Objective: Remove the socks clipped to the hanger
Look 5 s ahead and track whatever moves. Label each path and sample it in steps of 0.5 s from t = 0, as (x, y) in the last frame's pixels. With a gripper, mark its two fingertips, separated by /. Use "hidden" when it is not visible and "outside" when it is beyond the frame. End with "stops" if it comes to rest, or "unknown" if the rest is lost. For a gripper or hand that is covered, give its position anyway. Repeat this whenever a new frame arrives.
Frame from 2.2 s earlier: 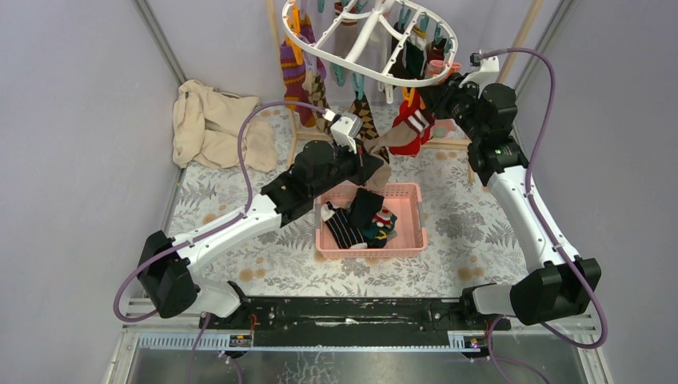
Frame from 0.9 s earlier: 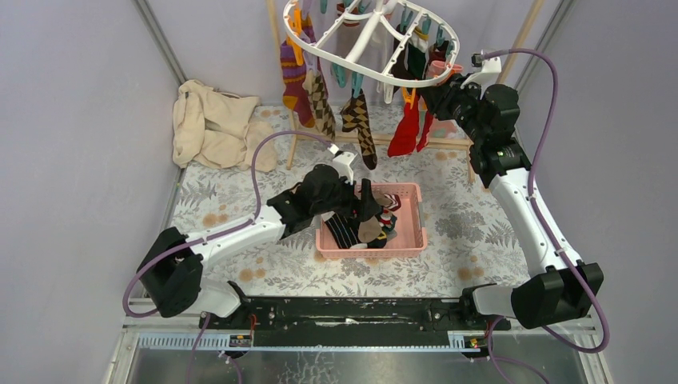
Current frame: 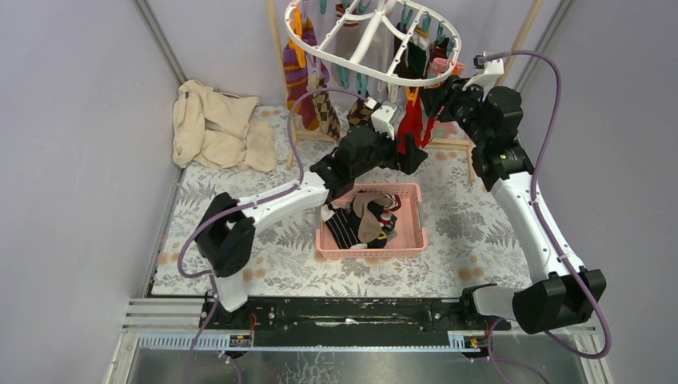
pink sock with green patches: (444, 97) (442, 93) (440, 88) (435, 85) (429, 83) (427, 83) (427, 83) (432, 82) (443, 86) (436, 90) hidden
red sock: (409, 127) (414, 121) (415, 122) (424, 124) (426, 119) (429, 118) (432, 117) (430, 118) (425, 130) (374, 139) (344, 130)
red sock with white motif: (430, 119) (432, 116) (440, 108) (443, 104) (442, 102) (443, 101) (443, 100) (449, 98) (442, 108) (388, 128) (359, 130)
mustard striped sock: (347, 38) (347, 40) (343, 44) (336, 46) (329, 50) (325, 52) (325, 52) (325, 52) (341, 52) (367, 54) (378, 61)
brown and yellow argyle sock: (360, 127) (360, 127) (368, 128) (381, 137) (386, 131) (389, 132) (392, 132) (385, 131) (382, 131) (336, 113) (313, 85)
robot's left gripper: (399, 139)/(423, 150) (410, 128)/(418, 130) (411, 129)/(411, 129) (402, 128)/(402, 128) (379, 145)/(379, 145) (354, 161)/(370, 167) (351, 176)/(368, 184) (351, 180)/(368, 187) (345, 180)/(363, 188) (341, 179)/(361, 186) (347, 161)/(375, 170)
robot's right gripper: (420, 91)/(434, 90) (421, 99)/(436, 98) (428, 125)/(451, 127) (445, 117)/(464, 124) (446, 105)/(459, 112) (441, 99)/(452, 104) (438, 82)/(445, 86) (443, 92)/(443, 92) (448, 92)/(448, 92) (385, 105)/(385, 105) (349, 110)/(349, 110)

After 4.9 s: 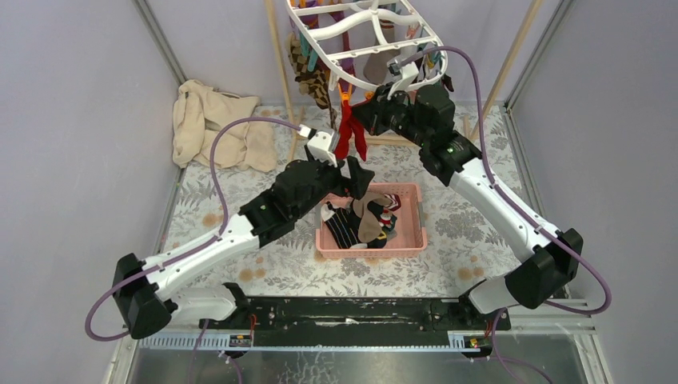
pink sock with green patches: hidden hidden hidden (427, 106) (426, 109) (425, 110) (425, 110) (423, 110) (423, 116) (423, 130) (410, 148)
red sock: (344, 133) (342, 124) (342, 118) (350, 116) (350, 116) (346, 115) (343, 115) (343, 115) (345, 114) (353, 114) (358, 118)
red sock with white motif: (359, 132) (357, 125) (357, 119) (370, 119) (373, 118) (368, 117) (366, 117) (366, 117) (367, 117) (376, 116) (382, 119)
mustard striped sock: (378, 60) (376, 63) (376, 64) (378, 61) (379, 60) (378, 60) (378, 60) (378, 60) (378, 60) (418, 79) (443, 111)
robot's left gripper: (347, 163)/(374, 172) (343, 147)/(373, 152) (360, 144)/(360, 144) (352, 138)/(352, 138) (348, 135)/(348, 135) (340, 132)/(340, 132) (338, 131)/(338, 131) (335, 133)/(335, 133) (337, 129)/(337, 129) (338, 134)/(344, 135) (344, 144)/(357, 145)
robot's right gripper: (351, 109)/(351, 109) (346, 114)/(346, 114) (349, 117)/(350, 117) (356, 132)/(378, 123) (429, 121)/(451, 125) (426, 116)/(444, 120) (418, 113)/(433, 115) (419, 112)/(439, 112) (417, 114)/(424, 113) (425, 119)/(425, 119) (416, 126)/(416, 126)

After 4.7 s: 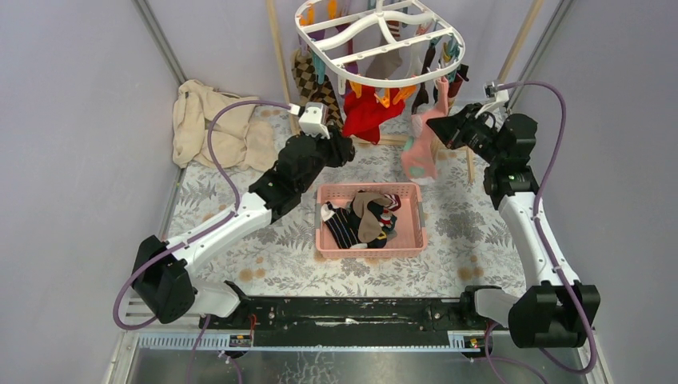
pink sock with green patches: (424, 138) (397, 156) (387, 162) (374, 162) (385, 170) (384, 171) (378, 171) (371, 170) (369, 169) (364, 164) (356, 161)
red sock: (358, 115) (358, 121) (336, 117) (340, 116) (321, 114) stops
red sock with white motif: (381, 116) (382, 122) (373, 131) (360, 132) (362, 138) (362, 131) (365, 128) (363, 126) (357, 130) (358, 126) (357, 124)
mustard striped sock: (451, 95) (436, 125) (409, 141) (430, 130) (415, 136) (414, 136) (412, 137) stops
brown argyle sock: hidden hidden hidden (451, 95) (439, 101) (440, 103) (439, 103) (438, 103) stops
brown and yellow argyle sock: (320, 93) (318, 90) (306, 81) (311, 81) (302, 66) stops
robot's left gripper: (340, 138)/(350, 139) (342, 144)/(357, 147) (350, 159)/(365, 163) (357, 186)/(373, 191) (354, 183)/(370, 188) (356, 185)/(372, 191) (355, 196)/(375, 205) (373, 203)/(373, 203) (369, 203)/(369, 203) (369, 198)/(369, 198) (349, 186)/(349, 186)
robot's right gripper: (429, 120)/(429, 120) (396, 134)/(396, 133) (380, 145)/(381, 145) (370, 138)/(370, 138) (376, 158)/(376, 158) (379, 161)/(379, 161) (372, 156)/(372, 156) (369, 155)/(369, 155) (370, 161)/(374, 160) (378, 153)/(393, 148) (383, 125)/(397, 120)

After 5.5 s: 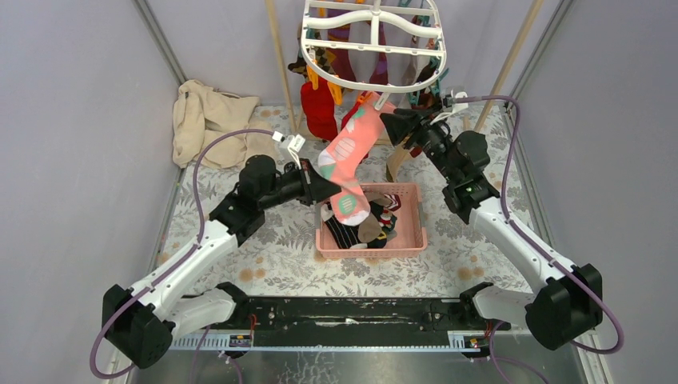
pink sock with green patches: (350, 159) (347, 164) (348, 166) (347, 177) (349, 198) (366, 212) (379, 219) (371, 220) (351, 220) stops
red sock with white motif: (355, 125) (352, 125) (353, 125) (358, 126) (360, 127) (361, 128) (366, 132) stops
robot's left gripper: (342, 188)/(342, 188) (339, 197)/(339, 197) (339, 199)/(339, 199) (339, 201)/(339, 201) (342, 204)/(342, 204) (363, 215)/(363, 215) (378, 208)/(378, 208) (373, 208)/(373, 208) (338, 213)/(359, 213) (331, 199)/(352, 202) (326, 203)/(347, 206)
robot's right gripper: (382, 114)/(395, 109) (376, 108)/(391, 103) (376, 100)/(389, 96) (384, 92)/(389, 91) (390, 92)/(394, 91) (390, 110)/(402, 107) (404, 130)/(420, 127) (414, 134)/(433, 133) (417, 135)/(436, 136) (408, 134)/(426, 134) (412, 128)/(413, 128)

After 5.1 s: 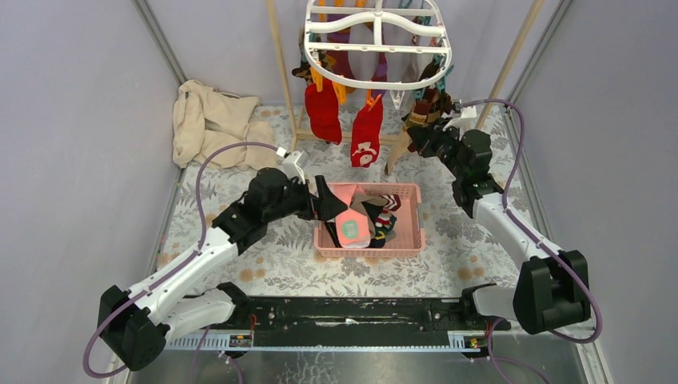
red sock: (323, 111) (320, 109) (316, 105) (309, 101) (307, 98) (304, 96) (304, 95) stops
red sock with white motif: (367, 132) (364, 125) (360, 120) (349, 119) (346, 124) (344, 122) (340, 121) (338, 120) (332, 117) stops
mustard striped sock: (407, 135) (392, 134) (375, 132) (366, 136) (354, 133) (349, 132) (344, 131) (338, 130) (330, 130) (335, 134) (349, 143)
brown argyle sock: (439, 103) (434, 107) (428, 112) (420, 118) (411, 124) (408, 127) (408, 128) (406, 130) (398, 129) (400, 134) (401, 138)
brown and yellow argyle sock: (308, 65) (311, 63) (316, 60) (321, 60) (323, 60) (324, 60) (325, 58) (327, 57) stops
robot's left gripper: (327, 204)/(348, 207) (347, 187)/(370, 191) (352, 167)/(376, 171) (362, 164)/(362, 164) (342, 156)/(342, 156) (334, 154)/(334, 154) (334, 157)/(334, 157) (326, 155)/(327, 155) (316, 149)/(316, 149) (317, 153)/(319, 153) (323, 154)/(329, 154)
robot's right gripper: (410, 129)/(411, 129) (385, 136)/(385, 136) (361, 141)/(361, 141) (359, 150)/(364, 146) (405, 146)/(420, 143) (407, 135)/(422, 133) (414, 120)/(415, 120) (420, 125)/(432, 122) (410, 129)/(426, 126) (400, 124)/(404, 123) (404, 122)/(404, 122)

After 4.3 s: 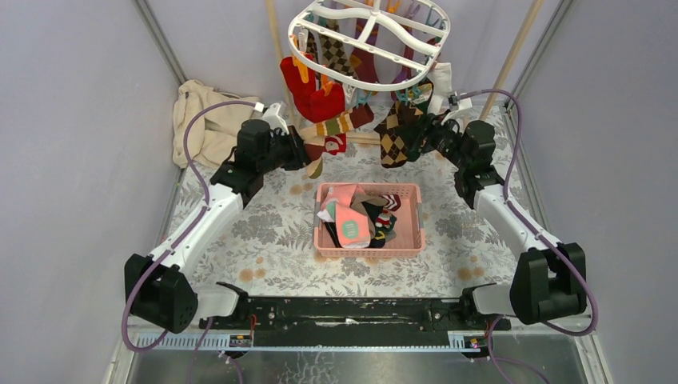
red sock with white motif: (332, 118) (332, 118) (332, 119) (332, 119) (337, 119) (332, 118) (334, 118) (330, 115) (316, 104) stops
mustard striped sock: (331, 130) (344, 140) (358, 149) (381, 135) (379, 148) (380, 144) (375, 143) (372, 142) (360, 128) (347, 134) (355, 134)
brown argyle sock: (399, 133) (401, 137) (402, 141) (403, 143) (402, 145) (403, 147) (402, 147) (393, 150) (384, 153) stops
brown and yellow argyle sock: (333, 54) (332, 55) (332, 55) (332, 55) (331, 56) (329, 54) (329, 54) (326, 51) (327, 38) (331, 34) (332, 34)
robot's left gripper: (317, 152)/(318, 152) (319, 154)/(325, 153) (332, 159)/(340, 159) (335, 160)/(348, 161) (402, 130)/(416, 133) (422, 124)/(437, 125) (408, 113)/(426, 114) (388, 105)/(405, 105) (368, 101)/(386, 100) (373, 96)/(390, 95) (378, 97)/(392, 95)
robot's right gripper: (397, 128)/(410, 124) (405, 120)/(405, 120) (404, 133)/(404, 133) (408, 137)/(408, 137) (407, 139)/(407, 139) (407, 142)/(407, 142) (403, 144)/(403, 144) (394, 145)/(394, 145) (385, 147)/(385, 147) stops

